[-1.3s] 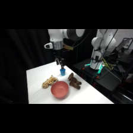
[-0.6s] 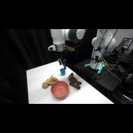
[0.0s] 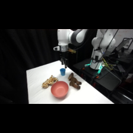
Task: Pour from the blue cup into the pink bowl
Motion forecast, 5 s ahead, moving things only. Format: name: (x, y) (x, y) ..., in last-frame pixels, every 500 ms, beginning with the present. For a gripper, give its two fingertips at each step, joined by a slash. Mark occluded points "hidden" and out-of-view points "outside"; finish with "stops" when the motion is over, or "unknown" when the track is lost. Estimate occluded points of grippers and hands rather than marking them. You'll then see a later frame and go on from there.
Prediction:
blue cup: (63, 72) (63, 72) (63, 72) (63, 72) (62, 71) (61, 70) (62, 70) (65, 69) (68, 80) (70, 83) (71, 80)
gripper: (62, 65)/(65, 68) (63, 66)/(65, 70) (62, 68)/(64, 72) (62, 70)/(64, 74) (62, 73)/(62, 73) (61, 72)/(61, 72) (61, 66)/(61, 66) (66, 70)/(66, 71) (70, 80)/(71, 81) (72, 85)/(73, 86) (73, 78)/(74, 78)

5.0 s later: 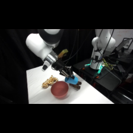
blue cup: (71, 80) (75, 77) (78, 73) (68, 74) (62, 71) (59, 69) (58, 70) (58, 71) stops
gripper: (73, 78)/(74, 78) (78, 72)/(78, 71) (78, 70)/(78, 70) (69, 72)/(69, 72) (63, 70)/(63, 70) (59, 68)/(59, 68) (58, 70)/(58, 71) (58, 73)/(58, 73) (59, 72)/(59, 74) (60, 71)/(60, 75) (59, 68)/(59, 73)

